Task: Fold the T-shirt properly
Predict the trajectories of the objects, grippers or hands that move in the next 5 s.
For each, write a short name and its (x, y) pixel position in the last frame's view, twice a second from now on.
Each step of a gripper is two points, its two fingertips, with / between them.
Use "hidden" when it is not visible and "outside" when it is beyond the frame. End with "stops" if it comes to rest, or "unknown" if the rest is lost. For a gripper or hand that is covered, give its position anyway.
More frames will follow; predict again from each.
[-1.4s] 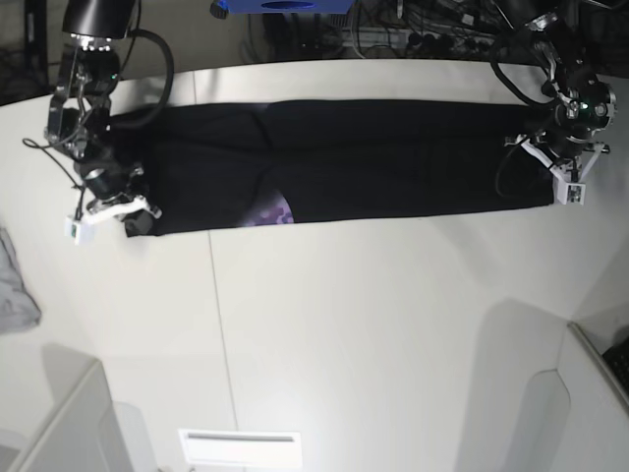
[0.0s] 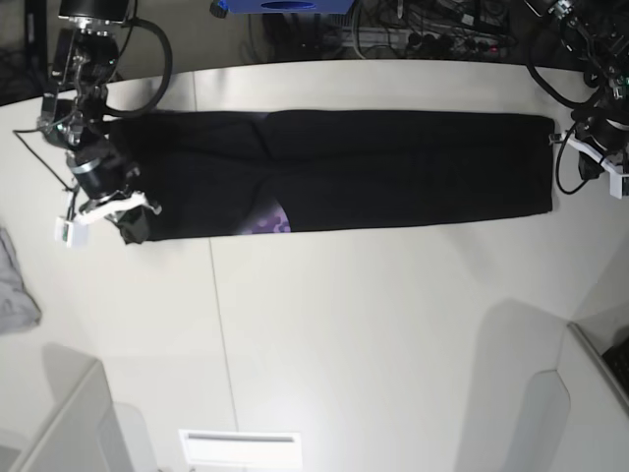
black T-shirt with sun print: (329, 172) (330, 172) (331, 172) (332, 171) (330, 171) (320, 172) (304, 172) (290, 172) (285, 172) stops
robot's left gripper: (582, 181)/(581, 181) (582, 163)/(535, 166) (555, 163)/(511, 166) (529, 170)/(525, 171) (537, 183)/(534, 183) (480, 173)/(477, 172) (423, 183)/(419, 182) (367, 191)/(364, 189) (346, 193)/(343, 191) (340, 193)/(337, 192) (342, 193)/(336, 191)
robot's right gripper: (135, 247)/(135, 247) (153, 232)/(153, 232) (167, 227)/(167, 227) (168, 222)/(168, 222) (168, 216)/(168, 216) (172, 218)/(172, 218) stops

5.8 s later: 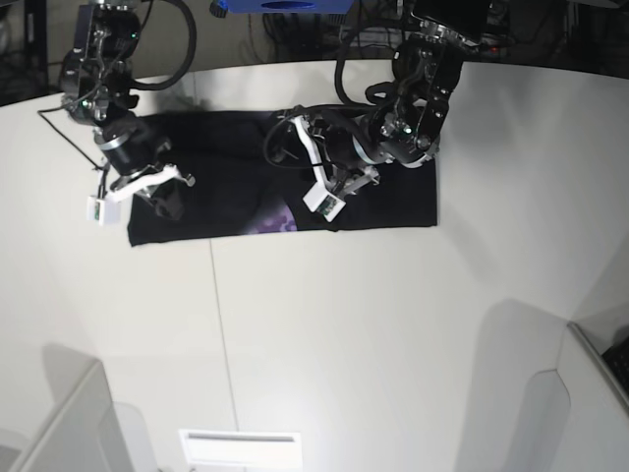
black T-shirt with sun print: (282, 172) (281, 172) (280, 172) (281, 172) (282, 172) (285, 171) (290, 170) (301, 169) (327, 170) (340, 172) (344, 175)
robot's left gripper: (298, 175)/(268, 155) (334, 172)/(333, 172) (453, 173)/(453, 173) (460, 169)/(460, 169) (460, 178)/(460, 178) (444, 180)/(443, 180) (416, 194)/(416, 194) (404, 189)/(404, 189) (424, 185)/(424, 185) (425, 179)/(425, 179) (415, 173)/(415, 173)
robot's right gripper: (170, 224)/(170, 224) (145, 220)/(139, 216) (135, 229)/(113, 204) (125, 214)/(103, 190) (169, 203)/(141, 187) (164, 191)/(159, 188) (163, 191)/(160, 189) (217, 202)/(213, 201) (281, 200)/(277, 199) (318, 200)/(314, 199) (320, 216)/(316, 216)

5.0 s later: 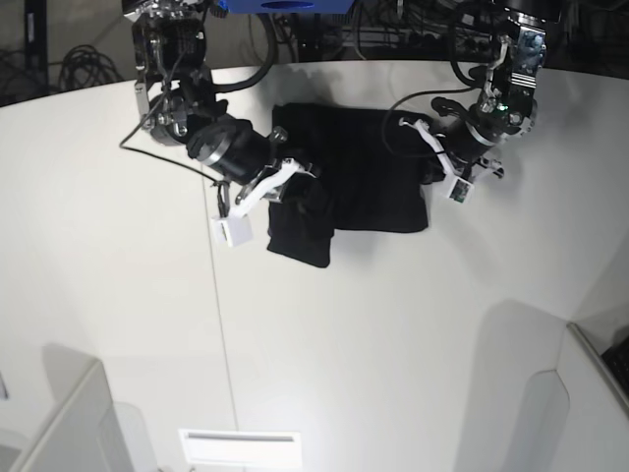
black T-shirt with sun print: (344, 175) (330, 189) (330, 188) (334, 186) (337, 183) (338, 183) (340, 183) (344, 182) (347, 182) stops
robot's left gripper: (415, 173)/(415, 173) (388, 181)/(388, 181) (394, 176)/(394, 176) (396, 174)/(396, 174) (450, 154)/(450, 154) (493, 142)/(493, 142) (501, 138)/(500, 138) (515, 140)/(515, 140) (533, 145)/(533, 145) (554, 143)/(554, 143) (519, 158)/(513, 157)
robot's right gripper: (320, 216)/(316, 216) (317, 242)/(313, 241) (305, 238)/(301, 237) (353, 228)/(349, 227) (358, 222)/(353, 221) (360, 215)/(355, 214) (384, 208)/(353, 205) (420, 205)/(383, 209) (454, 186)/(418, 196) (385, 229)/(382, 230) (327, 182)/(327, 182)

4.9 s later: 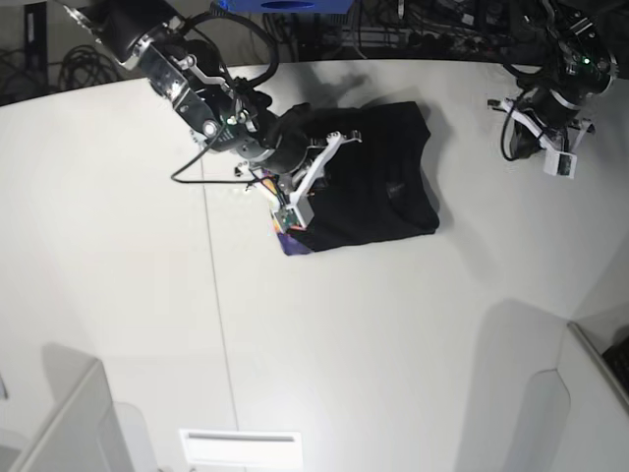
black T-shirt with sun print: (348, 179) (348, 179) (348, 179) (348, 179) (347, 175) (352, 163) (361, 157) (350, 164) (338, 171) (329, 170) (325, 171)
robot's left gripper: (513, 155)/(513, 155) (498, 174)/(450, 166) (437, 184)/(395, 178) (403, 195)/(365, 194) (380, 180)/(373, 180) (382, 175)/(376, 172) (377, 183)/(372, 176) (351, 189)/(350, 180) (339, 208)/(339, 199) (319, 205)/(320, 196) (309, 205)/(310, 196)
robot's right gripper: (332, 190)/(332, 190) (309, 178)/(309, 178) (276, 172)/(276, 172) (263, 171)/(263, 171) (214, 178)/(214, 178) (215, 176)/(215, 176) (192, 166)/(192, 166) (163, 152)/(163, 152) (173, 147)/(172, 147) (179, 138)/(179, 138) (179, 137)/(179, 137)

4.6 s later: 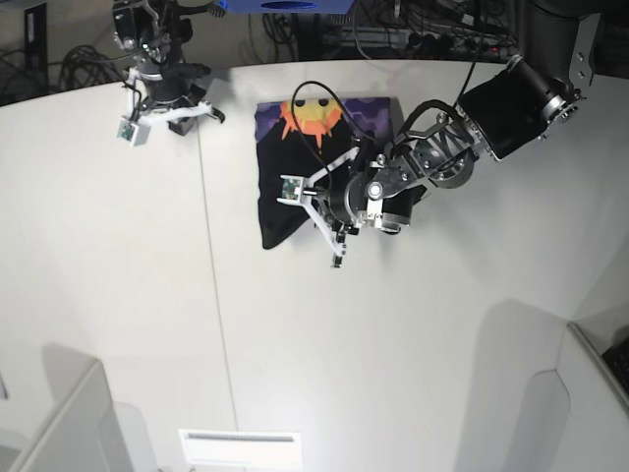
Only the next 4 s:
robot's left gripper: (315, 206)/(317, 197) (309, 205)/(310, 197) (308, 240)/(315, 198) (303, 310)/(301, 256) (361, 261)/(361, 261) (393, 164)/(393, 163) (398, 57)/(398, 56) outside outside
robot's right gripper: (179, 138)/(179, 137) (179, 137)/(179, 137) (180, 137)/(180, 137) (176, 138)/(176, 138) (171, 136)/(170, 136) (175, 109)/(175, 109) (171, 46)/(171, 46) outside outside

